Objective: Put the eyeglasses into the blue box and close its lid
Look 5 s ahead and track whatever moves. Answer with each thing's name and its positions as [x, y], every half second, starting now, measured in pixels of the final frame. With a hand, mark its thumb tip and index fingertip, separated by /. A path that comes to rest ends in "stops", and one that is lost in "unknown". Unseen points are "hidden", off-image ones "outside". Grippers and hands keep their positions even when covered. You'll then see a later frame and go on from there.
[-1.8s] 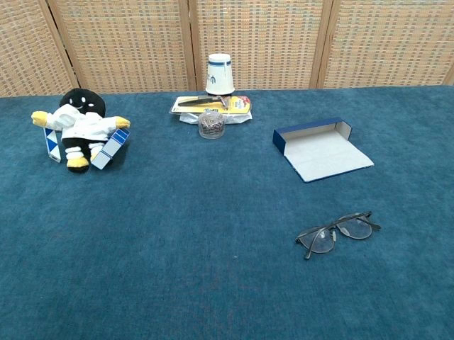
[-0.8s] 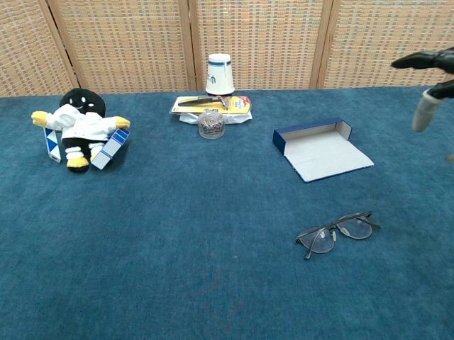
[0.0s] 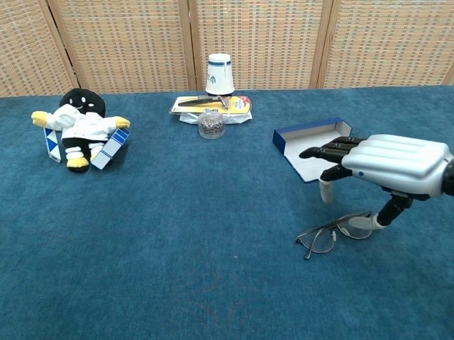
dark-framed eyeglasses: [338, 232] [338, 232] [337, 233] [340, 225] [346, 176] [349, 117] [328, 130] [319, 141] [322, 144] stops
five-fingered robot hand: [350, 222]/[328, 202] [342, 239]/[323, 221] [333, 237]/[324, 226] [333, 226]/[333, 220] [342, 171]/[343, 166] [345, 113]/[346, 107] [325, 126]/[324, 121] [314, 137]/[309, 131] [324, 135]/[290, 111] [316, 104]/[281, 94] [304, 85]/[286, 100]

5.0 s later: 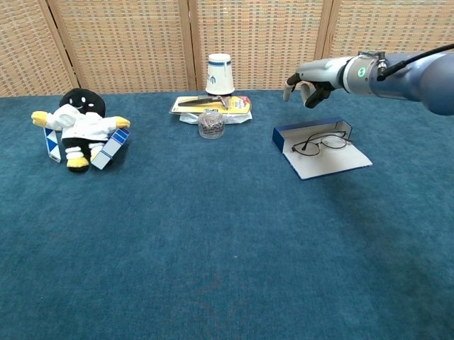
dark-framed eyeglasses: [322, 144] [322, 144] [326, 148] [334, 165] [347, 189] [355, 201] stops
blue box with hinged lid: [320, 148] [320, 148] [324, 153] [333, 172] [345, 195] [353, 209] stops
five-fingered robot hand: [304, 85]/[286, 100] [309, 109]/[294, 118] [324, 119]/[310, 126] [339, 130]/[321, 141] [356, 144]/[334, 160] [362, 157]/[338, 169] [358, 164]/[326, 137] [347, 178]/[312, 127] [335, 194]/[302, 143] [335, 196]/[303, 145] [336, 201]/[303, 149]

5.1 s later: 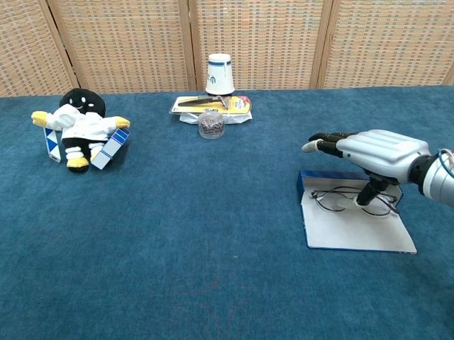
dark-framed eyeglasses: [355, 201] [355, 201] [355, 203] [355, 203] [355, 204] [355, 204] [355, 204] [354, 202] [350, 195] [348, 187] [351, 191]
blue box with hinged lid: [354, 211] [354, 211] [354, 211] [354, 211] [354, 211] [354, 211] [354, 211] [353, 209] [350, 202] [344, 182] [345, 185]
five-fingered robot hand: [337, 202]/[303, 150] [333, 178]/[300, 121] [328, 188]/[297, 135] [328, 182]/[296, 126] [336, 197]/[302, 147] [349, 235]/[315, 199] [351, 251]/[319, 219] [351, 250]/[321, 222] [349, 240]/[323, 218] [345, 201]/[328, 188] [348, 212]/[333, 200]

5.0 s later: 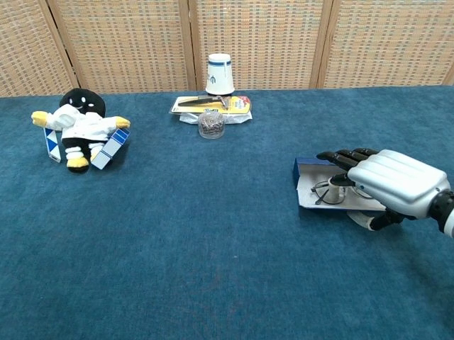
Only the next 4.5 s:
blue box with hinged lid: [345, 185] [345, 185] [344, 183] [354, 201] [354, 202] [352, 203] [352, 205] [352, 205] [352, 206] [352, 209]
five-fingered robot hand: [348, 212]/[333, 200] [347, 201]/[338, 191] [351, 186]/[342, 174] [360, 194]/[348, 183] [359, 199]/[347, 189] [357, 197]/[323, 156] [372, 203]/[312, 146] [393, 221]/[322, 174] [379, 225]/[319, 184] [375, 228]/[323, 193]

